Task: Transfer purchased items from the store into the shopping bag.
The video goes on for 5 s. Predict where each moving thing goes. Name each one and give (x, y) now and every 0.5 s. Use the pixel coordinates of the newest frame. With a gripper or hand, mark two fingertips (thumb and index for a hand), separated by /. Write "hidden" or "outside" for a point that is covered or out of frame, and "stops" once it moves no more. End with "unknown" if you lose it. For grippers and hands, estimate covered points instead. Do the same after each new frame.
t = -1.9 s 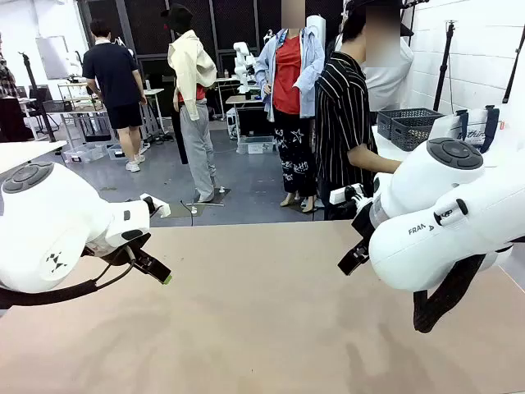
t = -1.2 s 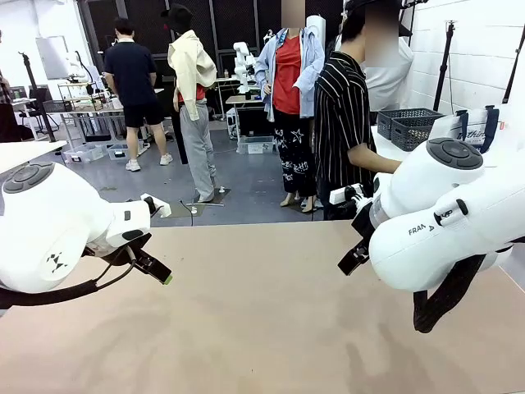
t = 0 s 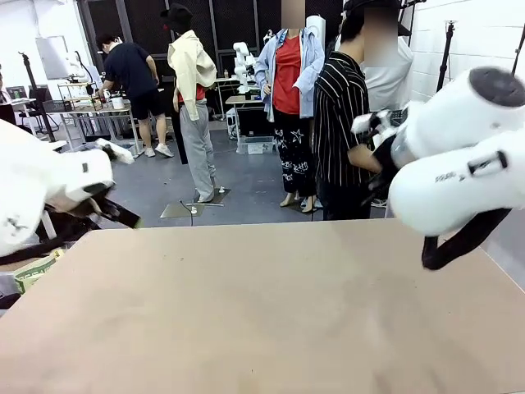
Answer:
white shopping bag with navy handles: hidden (462, 141) (459, 138) (444, 123) (422, 120) (388, 123) (338, 138) (287, 161) (267, 182) (232, 207) (232, 223)
hand on the left: (428, 160)/(438, 164) (429, 159)/(439, 163) (425, 148)/(436, 152) (411, 135)/(422, 138) (383, 136)/(394, 141) (346, 142)/(358, 148) (298, 152)/(308, 157) (259, 164)/(267, 172) (261, 176)/(253, 182) (235, 190)/(225, 196) (232, 196)/(223, 204)
hand on the right: outside outside outside outside (362, 192)/(367, 198) (353, 196)/(357, 202) (342, 209)/(347, 214) (339, 222)/(344, 230) (355, 234)/(360, 242) (349, 236)/(354, 244) (343, 235)/(348, 244)
robot's left gripper: (135, 224)/(105, 210) (43, 212)/(1, 209) (12, 217)/outside stops
robot's right gripper: (395, 179)/(362, 196) (510, 151)/(463, 156) outside/(504, 177) stops

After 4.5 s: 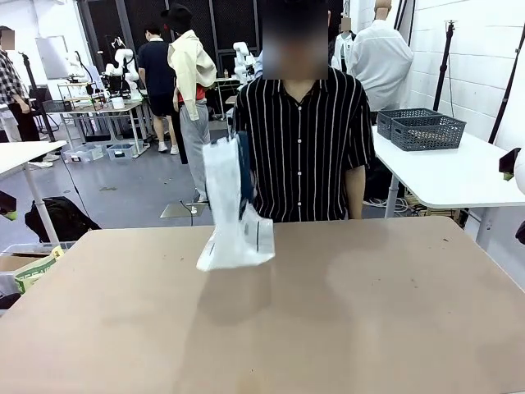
white shopping bag with navy handles: (232, 207) (232, 223) (232, 239) (231, 251) stops
hand on the left: (235, 190)/(225, 196) (232, 196)/(223, 204) (229, 203)/(221, 212) (226, 209)/(220, 218) (226, 209)/(220, 218) (224, 209)/(218, 218) (236, 213)/(231, 223) (299, 203)/(302, 213) (355, 188)/(363, 197) (383, 152)/(390, 160) (403, 134)/(412, 142)
hand on the right: (349, 236)/(354, 244) (343, 235)/(348, 244) (337, 235)/(341, 243) (331, 235)/(336, 243) (331, 235)/(336, 243) (330, 230)/(335, 238) (330, 218)/(336, 224) outside outside outside outside
robot's left gripper: (11, 217)/outside (11, 217)/outside (11, 217)/outside (11, 217)/outside (46, 192)/(4, 197) (121, 174)/(89, 177) (122, 174)/(91, 177) (188, 159)/(160, 165) (201, 160)/(175, 167) (224, 174)/(197, 181) (225, 183)/(199, 189)
robot's right gripper: outside/(508, 176) outside/(508, 176) outside/(508, 176) outside/(508, 176) outside/(486, 172) (432, 164)/(392, 158) (438, 164)/(398, 158) (379, 166)/(340, 158) (339, 175)/(301, 165) (292, 180)/(253, 172) (248, 193)/(209, 183)

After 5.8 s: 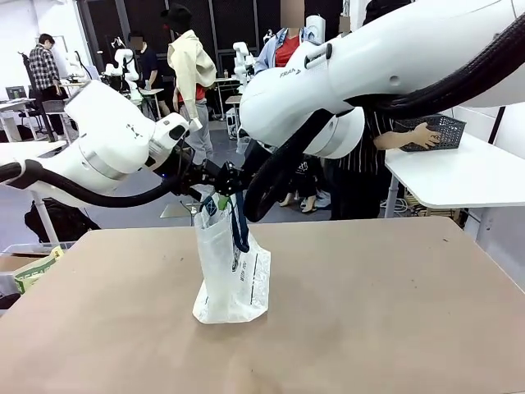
white shopping bag with navy handles: (231, 251) (231, 251) (230, 250) (226, 247) (216, 232) (210, 234) (208, 240) (210, 243) stops
dark gray plastic basket: (427, 132) (419, 134) (410, 136) (403, 136) (390, 135) (373, 151) (344, 170) (342, 190) (340, 209) (341, 229) (345, 245)
brown spiral notebook: hidden hidden hidden hidden (394, 141) (371, 154) (336, 170) (333, 191) (329, 211) (327, 232) (331, 248)
hand on the left: (427, 123)/(441, 134) (416, 128)/(428, 137) (408, 132)/(416, 141) (404, 133)/(405, 142) (387, 132)/(391, 142) (353, 154)/(355, 159) (304, 163)/(305, 176) (300, 181)/(302, 197) (297, 198)/(298, 216) (293, 212)/(296, 232) (294, 222)/(297, 245)
hand on the right: outside outside outside outside outside outside outside outside (366, 168)/(378, 187) (366, 186)/(377, 206) (372, 202)/(384, 220)
robot's left gripper: (228, 192)/(202, 198) (231, 196)/(206, 202) (227, 199)/(213, 202) (219, 201)/(217, 201) (183, 199)/(182, 199) (154, 209)/(154, 209) (159, 210)/(159, 210) (171, 213)/(171, 213) stops
robot's right gripper: (258, 213)/(220, 207) (256, 218)/(219, 212) (245, 218)/(227, 215) (241, 216)/(240, 216) (257, 208)/(256, 208) (268, 214)/(267, 214) (264, 219)/(263, 219) (262, 226)/(261, 226) stops

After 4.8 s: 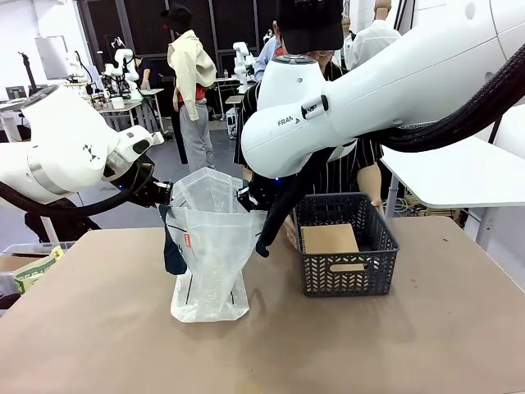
brown spiral notebook: (331, 248) (331, 248) (331, 248) (331, 248) (331, 248) (331, 248) (332, 242) (312, 204) (258, 129) (219, 124) (209, 195)
hand on the left: (294, 222)/(297, 244) (294, 223)/(297, 247) (294, 223)/(297, 248) (296, 218)/(296, 243) (300, 209)/(294, 234) (315, 205)/(306, 211) (343, 219)/(343, 237) (311, 184)/(312, 199) (248, 122)/(246, 128) (217, 119)/(209, 123) (212, 164)/(204, 180)

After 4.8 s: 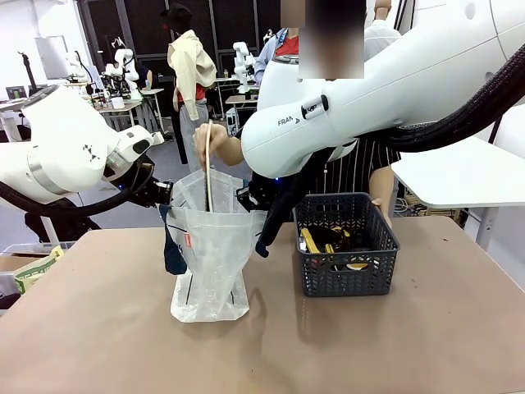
brown spiral notebook: (208, 171) (211, 232) (211, 239) (210, 246) (210, 252) stops
black and yellow hand tool: (330, 250) (330, 250) (330, 250) (330, 250) (330, 250) (330, 250) (332, 252) (333, 252) (329, 215) (266, 171) (222, 160)
hand on the left: (212, 149)/(203, 163) (212, 186)/(205, 205) (254, 202)/(247, 214) (297, 218)/(289, 223) (332, 233)/(325, 233) (342, 244)/(332, 250) (346, 248)/(340, 261) (347, 248)/(344, 262) (355, 227)/(340, 227) (278, 180)/(269, 188) (228, 166)/(218, 177)

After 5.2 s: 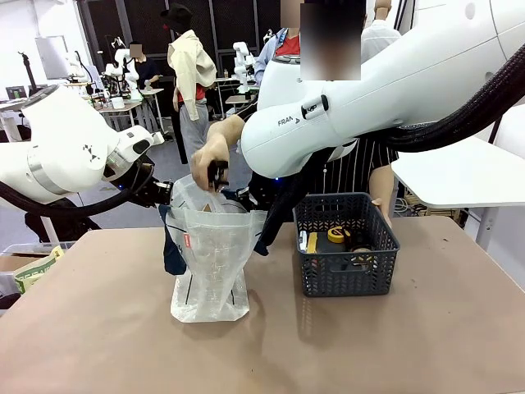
black and yellow hand tool: (215, 174) (206, 168) (217, 214) hidden hidden hidden hidden hidden hidden hidden hidden
yellow utility knife: (312, 247) (312, 247) (312, 247) (312, 247) (312, 247) (310, 243) (330, 223) (339, 231) (336, 222) (335, 224) (333, 209)
white marker pen: (303, 243) (303, 243) (303, 243) (303, 243) (303, 243) (305, 242) (322, 220) (336, 227) (330, 218) (326, 219) (323, 204)
yellow tape measure: (337, 235) (337, 235) (337, 235) (337, 235) (337, 235) (337, 235) (337, 235) (337, 235) (337, 235) (335, 236) (336, 222)
hand on the left: (223, 181)/(209, 190) (215, 176)/(201, 185) (224, 209)/(208, 220) (261, 219)/(262, 231) (299, 228)/(315, 242) (305, 235)/(322, 248) (339, 221)/(345, 229) (347, 230)/(353, 239) (342, 228)/(353, 235) (334, 232)/(346, 238) (333, 218)/(346, 225)

